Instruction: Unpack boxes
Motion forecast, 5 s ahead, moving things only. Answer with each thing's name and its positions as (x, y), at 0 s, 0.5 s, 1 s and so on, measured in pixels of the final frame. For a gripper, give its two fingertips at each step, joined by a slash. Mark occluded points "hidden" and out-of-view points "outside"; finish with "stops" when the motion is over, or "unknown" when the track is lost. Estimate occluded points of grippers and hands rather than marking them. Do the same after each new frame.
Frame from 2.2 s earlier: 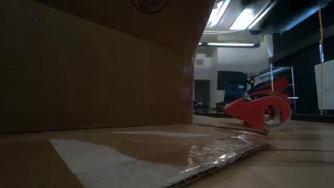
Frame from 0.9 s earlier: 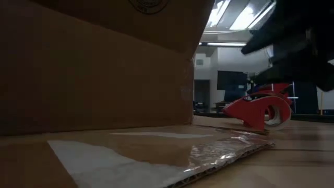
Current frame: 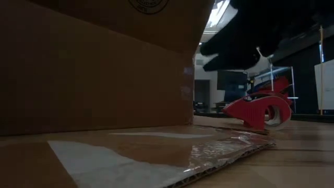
brown cardboard box: (109, 94) (100, 91) (92, 87) (83, 84) (100, 58) (113, 57) (115, 57) (111, 49) (105, 48) (112, 76) (99, 81)
right gripper: (201, 51)/(204, 68) (178, 37)/(186, 56) (155, 24)/(169, 43) (133, 10)/(151, 30) outside outside outside outside outside outside outside

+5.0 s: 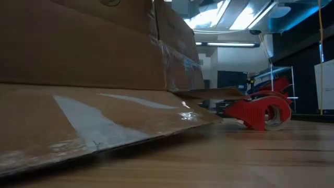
brown cardboard box: (99, 81) (98, 81) (94, 84) (91, 81) (90, 81) (91, 80) (97, 73) (109, 62) (124, 57) (158, 43) (171, 40)
red tape dispenser: (260, 111) (260, 111) (259, 110) (280, 109) (275, 110) (275, 110) (276, 110) stops
right gripper: outside (143, 1)/(148, 2) (146, 18)/(149, 20) (149, 25)/(153, 27) (161, 29)/(164, 31) (154, 43)/(156, 57) (149, 43)/(150, 63) (164, 28)/(165, 47) (162, 21)/(165, 35) (171, 17)/(183, 26) (175, 14)/(186, 20)

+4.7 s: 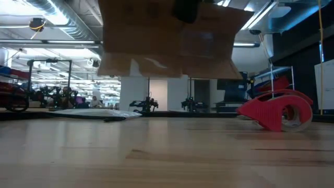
brown cardboard box: (171, 38) (170, 42) (170, 46) (181, 51) (181, 48) (169, 34) (157, 31) (155, 29) (161, 26) (168, 27) (169, 32)
left gripper: outside outside (121, 68)/(99, 65) (120, 71)/(110, 67) (124, 57)/(108, 59) (124, 29)/(77, 47) (136, 13)/(88, 40) (146, 18)/(99, 38) (145, 39)/(100, 43) (140, 50)/(100, 51) (134, 61)/(100, 59)
right gripper: (175, 16)/(190, 22) (174, 14)/(184, 18) (174, 11)/(177, 14) (172, 13)/(172, 24) (173, 11)/(174, 21) (176, 2)/(177, 8) outside outside outside outside outside

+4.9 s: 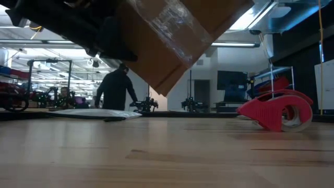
brown cardboard box: (170, 30) (169, 37) (168, 44) (167, 51) (155, 52) (144, 53) (137, 61) (133, 70) (135, 86) (145, 119) (150, 127)
red tape dispenser: (278, 111) (278, 111) (278, 111) (278, 111) (278, 111) (278, 111) (278, 111) (278, 111) (281, 111) (295, 111) (299, 111)
left gripper: (137, 58)/(103, 57) (124, 70)/(87, 69) (111, 82)/(71, 81) (98, 94)/(54, 93) (56, 98)/(27, 97) (13, 102)/(0, 102) outside outside outside (123, 87)/(75, 90) (124, 120)/(65, 120)
right gripper: outside outside outside (168, 2)/(159, 14) (180, 21)/(177, 28) (191, 41)/(194, 43) (204, 57)/(207, 56) (205, 59)/(211, 59) (214, 54)/(222, 60) (210, 49)/(216, 57) (180, 65)/(192, 67)

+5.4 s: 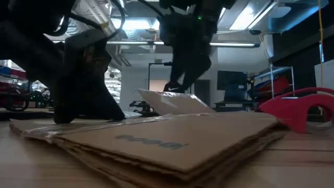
brown cardboard box: (154, 136) (180, 138) (185, 139) (175, 141) (170, 146) (164, 147) (164, 146) (163, 139) (163, 133) (167, 130) (171, 127)
red tape dispenser: (303, 110) (310, 110) stops
left gripper: (124, 119)/(62, 123) (137, 97)/(72, 113) (151, 74)/(84, 102) (109, 124)/(45, 120) (97, 125)/(25, 123) (91, 126)/(15, 124) (91, 126)/(15, 124) (102, 124)/(28, 122) (112, 122)/(40, 121) (119, 119)/(47, 121) (126, 115)/(54, 121)
right gripper: (173, 84)/(184, 89) (198, 122)/(201, 120) (196, 124)/(199, 123) (163, 102)/(175, 102) (157, 115)/(171, 115) (151, 111)/(166, 112) (145, 81)/(159, 85) (175, 76)/(182, 78) (201, 75)/(204, 76) (211, 95)/(214, 95) (222, 114)/(225, 114)

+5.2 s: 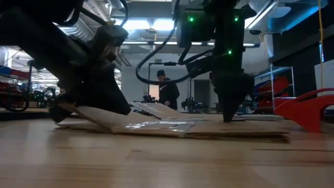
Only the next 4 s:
brown cardboard box: (172, 125) (178, 122) stops
left gripper: (128, 113)/(56, 121) (130, 111)/(58, 120) (149, 77)/(89, 92) (154, 28)/(109, 46) (137, 15)/(99, 31) (121, 10)/(85, 34) (108, 16)/(77, 46) (97, 34)/(71, 56) (88, 43)/(67, 46)
right gripper: (226, 122)/(229, 121) (220, 115)/(223, 113) (198, 78)/(201, 77) (200, 49)/(205, 50) (201, 12)/(211, 22) (230, 3)/(260, 16) (263, 5)/(281, 22) (286, 11)/(288, 25) outside

